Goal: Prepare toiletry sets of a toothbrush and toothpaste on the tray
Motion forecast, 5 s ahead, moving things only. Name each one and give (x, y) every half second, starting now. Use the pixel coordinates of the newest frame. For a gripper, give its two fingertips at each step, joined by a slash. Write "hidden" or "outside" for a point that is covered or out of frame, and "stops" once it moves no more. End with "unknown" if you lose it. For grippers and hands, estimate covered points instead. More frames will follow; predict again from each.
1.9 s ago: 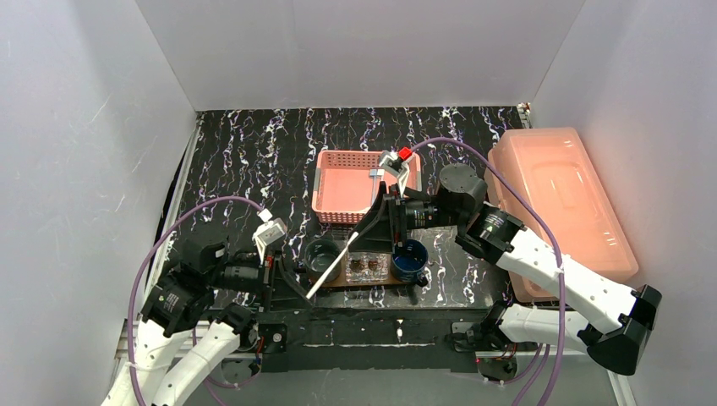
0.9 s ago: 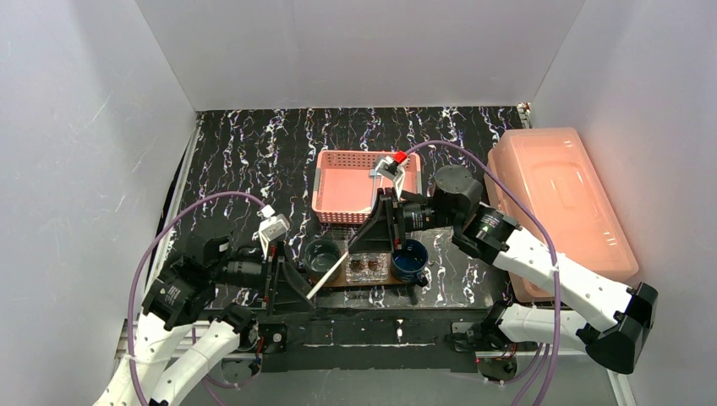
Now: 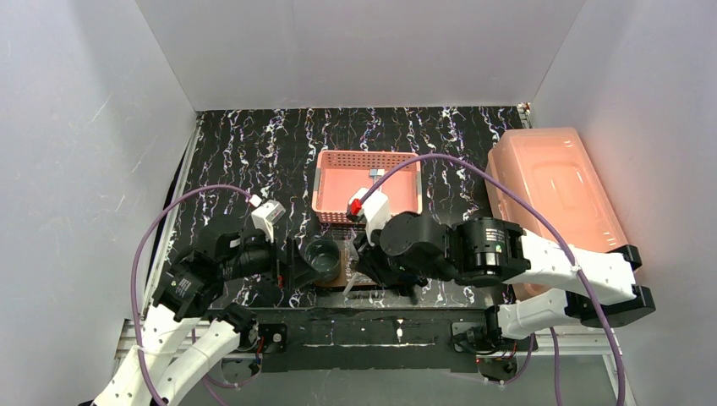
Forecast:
white toothbrush: (355, 276) (369, 260) hidden hidden hidden hidden hidden hidden hidden hidden (378, 268)
robot's right gripper: (357, 266)/(362, 259) (372, 254)/(379, 248) (379, 255)/(386, 249) (376, 259)/(383, 253) (381, 260)/(388, 256) (383, 261)/(390, 256) (382, 261)/(389, 257) (382, 261)/(388, 257) (380, 262)/(387, 258) (378, 264)/(388, 257) (369, 255)/(382, 247)

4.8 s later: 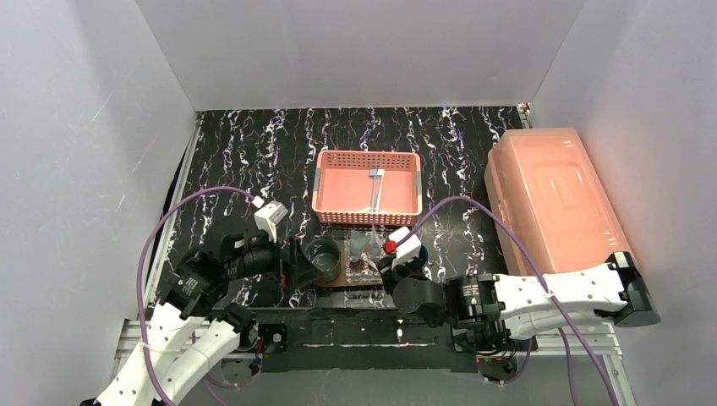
white toothbrush: (380, 191) (380, 191) hidden hidden (380, 191) (380, 191) (381, 191) (382, 190) (383, 186) (387, 170) (385, 176)
robot's right gripper: (376, 263)/(387, 257) (365, 250)/(380, 241) (370, 199)/(385, 193) (382, 187)/(396, 184) (382, 189)/(395, 187) (378, 189)/(391, 187) (378, 191)/(390, 189) (379, 193)/(387, 192) (383, 192)/(383, 192) (385, 175)/(385, 175) (388, 159)/(388, 159)

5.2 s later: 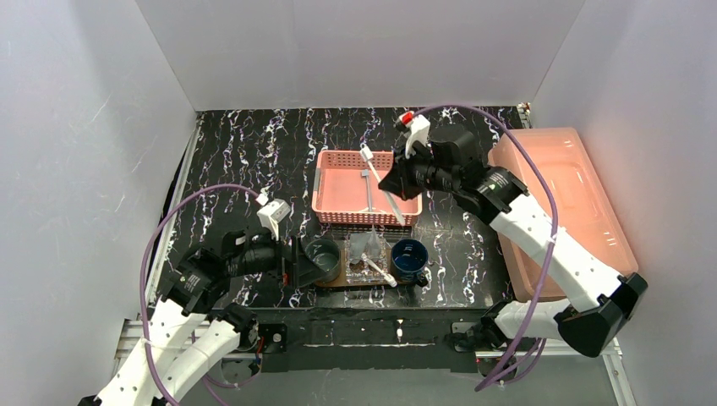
white toothbrush: (383, 185) (367, 224) (354, 256) (349, 272) (345, 286) (344, 289) (338, 288) (331, 283) (322, 271) (325, 285) (327, 271)
robot's left gripper: (307, 260)/(325, 274) (311, 252)/(326, 270) (319, 252)/(327, 273) (322, 255)/(322, 273) (322, 260)/(322, 270) (322, 265)/(322, 269) (320, 266)/(321, 268) (306, 259)/(307, 261) (305, 245)/(306, 247) (337, 278)/(339, 280) (335, 254)/(337, 257)
robot's right gripper: (381, 183)/(381, 183) (368, 236)/(368, 236) (349, 264)/(349, 264) (343, 280)/(343, 280) (340, 285)/(340, 284) (340, 287)/(340, 287) (343, 288)/(341, 278) (355, 265)/(359, 252) (364, 243)/(374, 233) (368, 238)/(379, 229) (374, 237)/(385, 227)

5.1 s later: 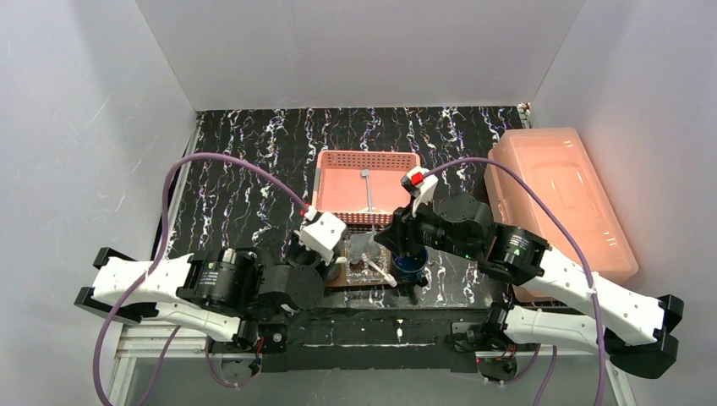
white toothbrush: (327, 267) (339, 266) (346, 267) hidden hidden hidden hidden hidden hidden hidden (353, 269)
robot's left gripper: (334, 255)/(337, 257) (344, 257)/(347, 260) (349, 257)/(352, 260) (353, 258)/(355, 260) (359, 258)/(361, 260) (360, 260)/(362, 262) (360, 259)/(362, 261) (359, 258)/(364, 262) (356, 260)/(365, 268) (347, 247)/(371, 268) (310, 215)/(340, 231)
robot's right gripper: (374, 237)/(385, 227) (373, 237)/(383, 228) (373, 238)/(383, 229) (373, 242)/(384, 233) (373, 244)/(384, 235) (375, 245)/(387, 235) (375, 247)/(388, 237) (375, 249)/(389, 238) (375, 250)/(390, 238) (379, 237)/(401, 223) (398, 204)/(425, 196)

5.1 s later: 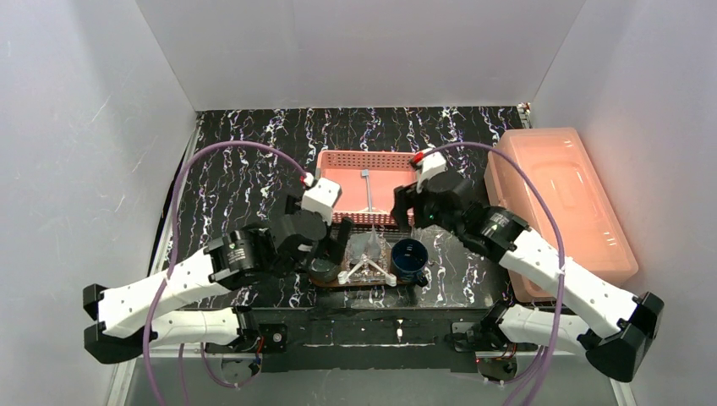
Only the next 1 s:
robot's left gripper: (318, 219)/(347, 236) (275, 208)/(308, 217) (269, 222)/(304, 230)
robot's right gripper: (391, 212)/(418, 201) (421, 181)/(448, 179) (430, 184)/(460, 182)

